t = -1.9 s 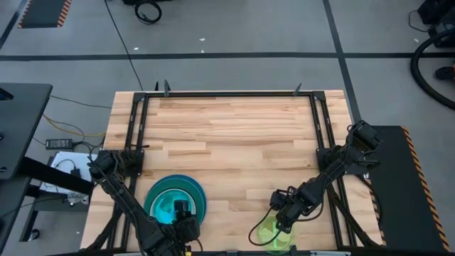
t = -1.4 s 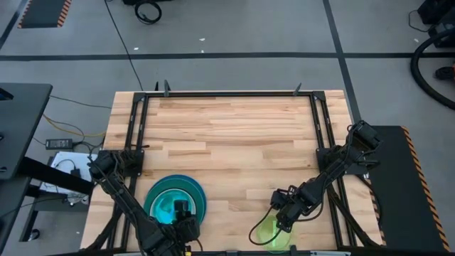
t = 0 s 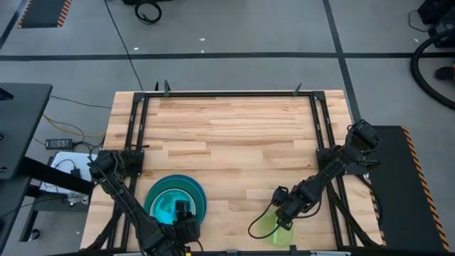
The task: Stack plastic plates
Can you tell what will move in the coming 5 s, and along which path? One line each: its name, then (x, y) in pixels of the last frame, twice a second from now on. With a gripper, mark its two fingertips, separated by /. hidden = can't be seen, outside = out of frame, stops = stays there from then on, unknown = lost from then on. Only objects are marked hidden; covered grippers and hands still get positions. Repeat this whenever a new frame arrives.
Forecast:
translucent lime green plate: (276, 228) (270, 219) (252, 207) (237, 199) (225, 197) (210, 201) (186, 205) (178, 208) stops
robot's left gripper: (197, 216)/(198, 225) (212, 218)/(211, 228) (201, 216)/(201, 225) (193, 218)/(194, 228) (187, 223)/(187, 233) (188, 220)/(188, 231) (187, 223)/(187, 233) (187, 223)/(187, 233) (187, 223)/(187, 233) (177, 224)/(177, 234) (162, 228)/(162, 238)
robot's right gripper: (287, 214)/(287, 214) (282, 206)/(282, 205) (268, 195)/(268, 195) (250, 184)/(250, 184) (237, 178)/(237, 178) (226, 186)/(226, 186) (200, 189)/(200, 189) (186, 192)/(186, 192) (183, 190)/(183, 190) (189, 187)/(189, 187) (191, 188)/(191, 188)

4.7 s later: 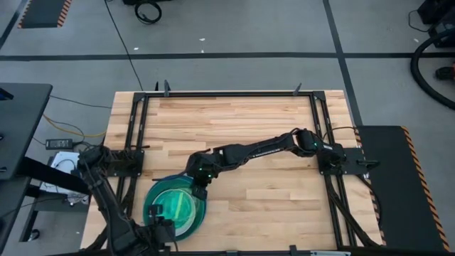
robot's left gripper: (167, 226)/(167, 237) (161, 227)/(161, 238) (168, 222)/(168, 233) (169, 223)/(169, 233) (170, 223)/(169, 234) (173, 220)/(173, 231) (178, 211)/(178, 220) (178, 202)/(179, 207) (180, 192)/(180, 193) (184, 172)/(184, 172) (179, 164)/(179, 164)
robot's right gripper: (191, 188)/(191, 188) (191, 188)/(191, 188) (184, 192)/(184, 191) (184, 194)/(184, 194) (185, 196)/(185, 193) (191, 198)/(192, 195) (214, 180)/(215, 176) (227, 175)/(227, 171) (240, 168)/(241, 165) (245, 162)/(245, 162) (254, 156)/(255, 156)

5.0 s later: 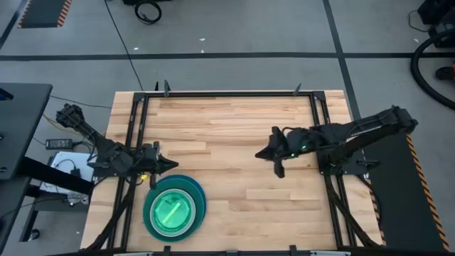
robot's right gripper: (254, 156)/(255, 156) (266, 148)/(266, 147) (276, 142)/(276, 142) (291, 135)/(290, 134) (286, 138)/(286, 137) (283, 141)/(283, 140) stops

